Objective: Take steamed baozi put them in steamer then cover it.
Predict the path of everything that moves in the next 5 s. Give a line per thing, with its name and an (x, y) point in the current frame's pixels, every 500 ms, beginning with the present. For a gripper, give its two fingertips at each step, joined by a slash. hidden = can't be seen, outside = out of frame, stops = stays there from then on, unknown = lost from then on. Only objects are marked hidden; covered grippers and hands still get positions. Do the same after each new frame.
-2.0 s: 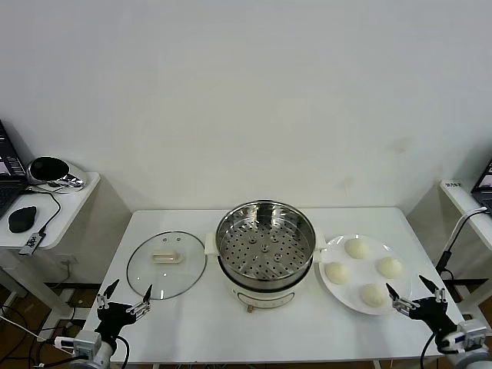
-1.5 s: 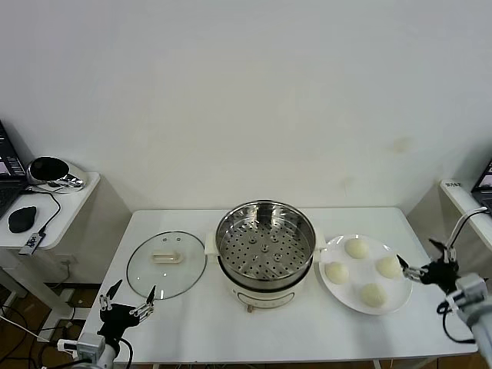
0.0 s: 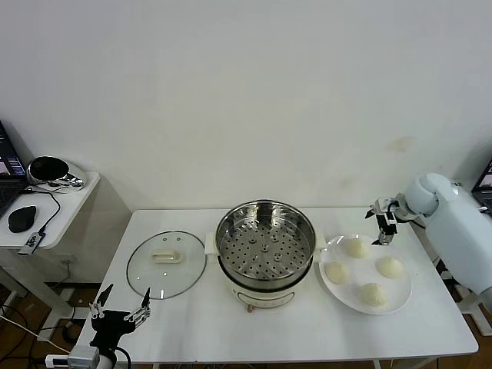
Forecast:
white baozi: (357, 248) (357, 248) (357, 248) (357, 248) (357, 248) (336, 232) (311, 213) (286, 194) (272, 198) (262, 208) (256, 217)
robot's left gripper: (111, 283)/(148, 287) (111, 284)/(147, 288) (112, 285)/(148, 288) (113, 285)/(149, 289) (114, 286)/(149, 289) (115, 283)/(150, 287) (109, 280)/(146, 283) (108, 286)/(144, 288) (108, 287)/(144, 289) (108, 291)/(144, 292) (109, 294)/(145, 295)
robot's right gripper: (367, 223)/(372, 248) (362, 231)/(368, 255) (360, 235)/(366, 259) (358, 237)/(363, 260) (361, 242)/(364, 255) (360, 216)/(363, 229) (320, 175)/(324, 188) (275, 184)/(288, 194) (261, 196)/(276, 201) (250, 205)/(266, 209) (250, 216)/(264, 219)

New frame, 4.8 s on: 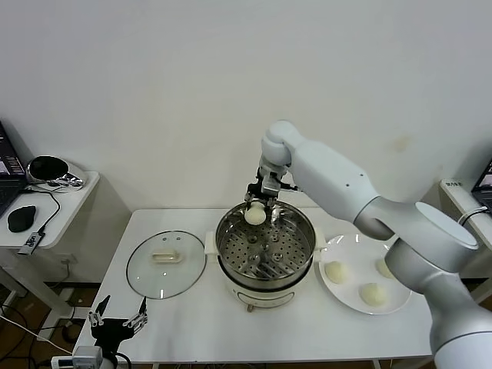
white baozi: (255, 214) (258, 223) stops
robot's left gripper: (109, 294)/(145, 295) (110, 294)/(146, 295) (112, 296)/(147, 297) (112, 294)/(147, 295) (117, 292)/(152, 294) (118, 292)/(154, 295) (115, 294)/(152, 296) (114, 297)/(150, 299) (115, 298)/(150, 301) stops
robot's right gripper: (248, 212)/(263, 216) (250, 220)/(265, 224) (246, 215)/(271, 222) (258, 196)/(283, 212) (313, 188)/(329, 214) (350, 206)/(359, 234) (346, 232)/(354, 259) (335, 246)/(342, 271) (335, 255)/(341, 280) (334, 260)/(341, 286) (336, 262)/(342, 287)

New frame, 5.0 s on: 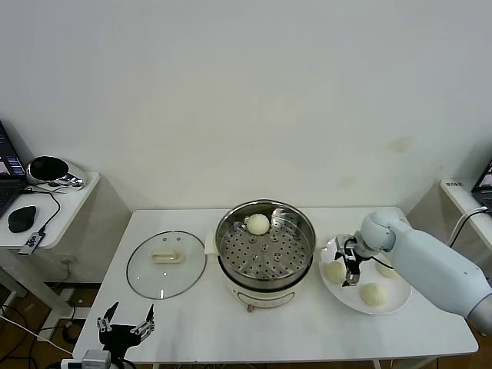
white baozi: (336, 272) (336, 271) (347, 259) (329, 229) (304, 217) (269, 231) (248, 239) (239, 243) (237, 245) stops
robot's left gripper: (117, 300)/(152, 303) (118, 301)/(153, 303) (120, 296)/(155, 299) (116, 290)/(152, 293) (115, 289)/(151, 291) (113, 286)/(149, 288) (113, 285)/(149, 287) (113, 284)/(149, 286) (115, 285)/(151, 287) (114, 283)/(151, 286) (116, 288)/(153, 290)
robot's right gripper: (336, 262)/(342, 287) (338, 264)/(342, 281) (352, 247)/(356, 264) (341, 208)/(345, 227) (298, 210)/(303, 228) (266, 226)/(271, 244) (248, 234)/(252, 251) (239, 237)/(244, 254) (239, 227)/(245, 253) (281, 203)/(288, 231) (350, 215)/(357, 244)

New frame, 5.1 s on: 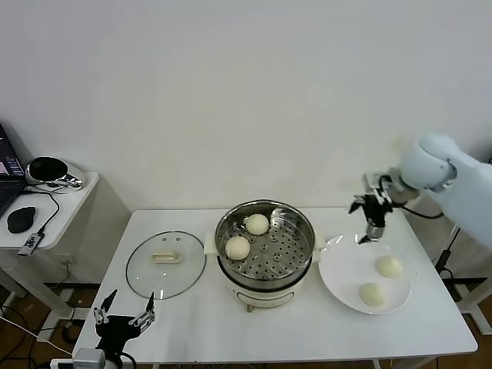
white baozi: (373, 294) (373, 294) (373, 294) (373, 294) (373, 294) (375, 291) (375, 274) (350, 232) (311, 214) (282, 227) (269, 246)
robot's left gripper: (115, 289)/(152, 291) (115, 293)/(152, 295) (115, 295)/(152, 298) (116, 295)/(153, 298) (117, 297)/(153, 299) (118, 297)/(154, 299) (119, 294)/(154, 296) (112, 288)/(149, 290) (109, 287)/(146, 288) stops
robot's right gripper: (357, 222)/(365, 251) (377, 255)/(386, 284) (376, 275)/(385, 303) (369, 279)/(378, 307) (368, 281)/(376, 309) (373, 286)/(378, 306) (376, 267)/(380, 285) (346, 215)/(351, 233) (296, 205)/(312, 220) (268, 228)/(288, 234) (257, 249)/(277, 249)

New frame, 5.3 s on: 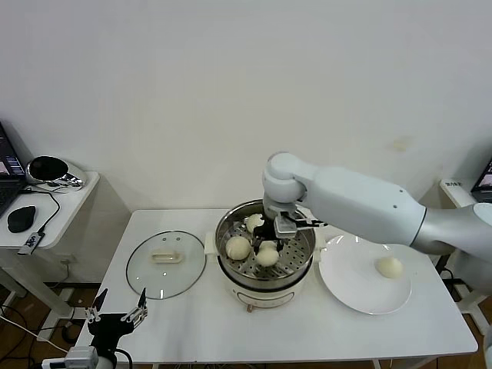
white baozi: (268, 254) (266, 265) stops
robot's left gripper: (106, 287)/(144, 287) (108, 288)/(146, 287) (108, 288)/(145, 287) (112, 288)/(149, 288) (115, 288)/(152, 289) (114, 293)/(151, 294) (113, 298)/(149, 300) (115, 302)/(151, 304) stops
robot's right gripper: (257, 259)/(277, 258) (255, 268)/(275, 267) (249, 258)/(281, 259) (278, 203)/(305, 222) (346, 190)/(360, 217) (369, 217)/(379, 243) (379, 243)/(389, 269) (385, 252)/(396, 277) (386, 254)/(396, 279) (385, 256)/(395, 281) (387, 257)/(393, 275)

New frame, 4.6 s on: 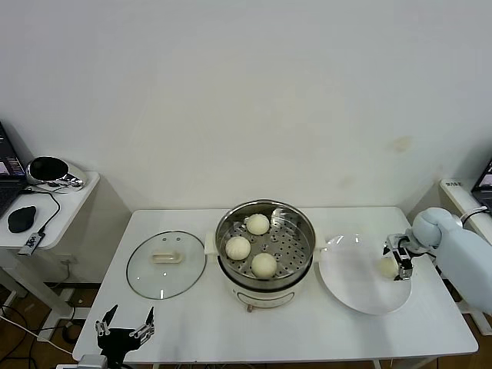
white baozi: (390, 267) (389, 262) (364, 233) (325, 209) (304, 218) (288, 233) (289, 240) (291, 244) stops
robot's left gripper: (116, 303)/(152, 305) (117, 302)/(153, 304) (114, 292)/(150, 295) (111, 280)/(147, 282) (108, 275)/(146, 277) (109, 276)/(146, 278) (111, 277)/(147, 279) (111, 278)/(148, 279) (113, 278)/(151, 280) (115, 280)/(152, 281) (122, 274)/(159, 276)
robot's right gripper: (386, 256)/(395, 281) (387, 256)/(393, 274) (368, 227)/(373, 245) (322, 202)/(326, 219) (290, 211)/(295, 226) (285, 230)/(289, 244) (288, 234)/(294, 252) (290, 220)/(297, 245) (297, 193)/(300, 222) (318, 147)/(304, 175) (364, 145)/(335, 161)

